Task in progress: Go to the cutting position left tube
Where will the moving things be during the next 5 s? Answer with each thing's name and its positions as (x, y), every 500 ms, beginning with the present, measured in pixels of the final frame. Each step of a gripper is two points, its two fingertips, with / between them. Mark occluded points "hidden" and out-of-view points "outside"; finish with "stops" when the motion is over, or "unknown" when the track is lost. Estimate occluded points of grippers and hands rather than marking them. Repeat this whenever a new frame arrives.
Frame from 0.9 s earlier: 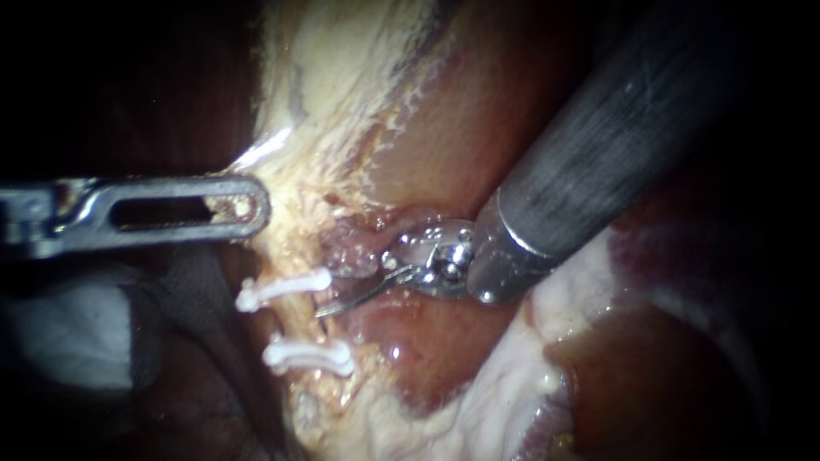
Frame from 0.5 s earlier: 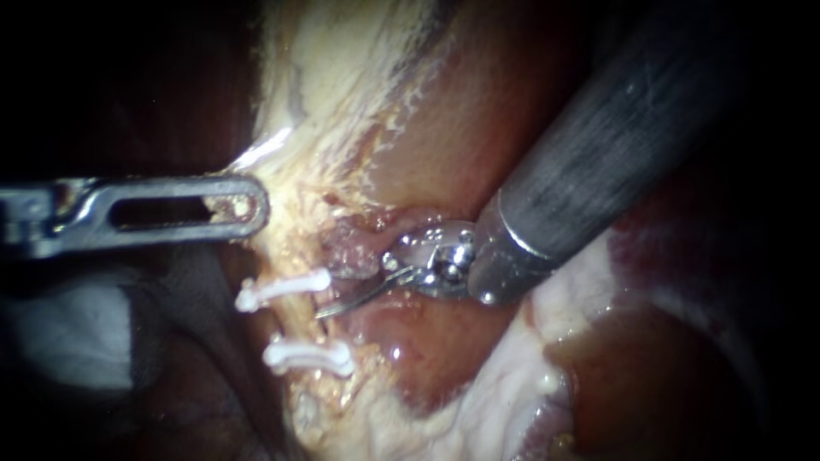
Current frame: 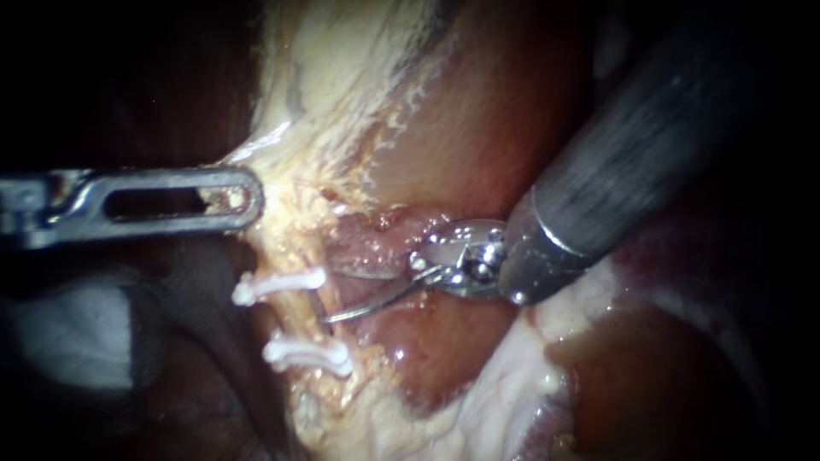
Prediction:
right gripper: (325, 320)/(331, 269) (355, 333)/(352, 271) (346, 352)/(338, 289) (327, 353)/(323, 292) (309, 356)/(316, 298) (287, 358)/(306, 302) (265, 364)/(292, 306) (252, 375)/(283, 312) (244, 376)/(277, 312) (238, 370)/(272, 308) (232, 365)/(267, 303)

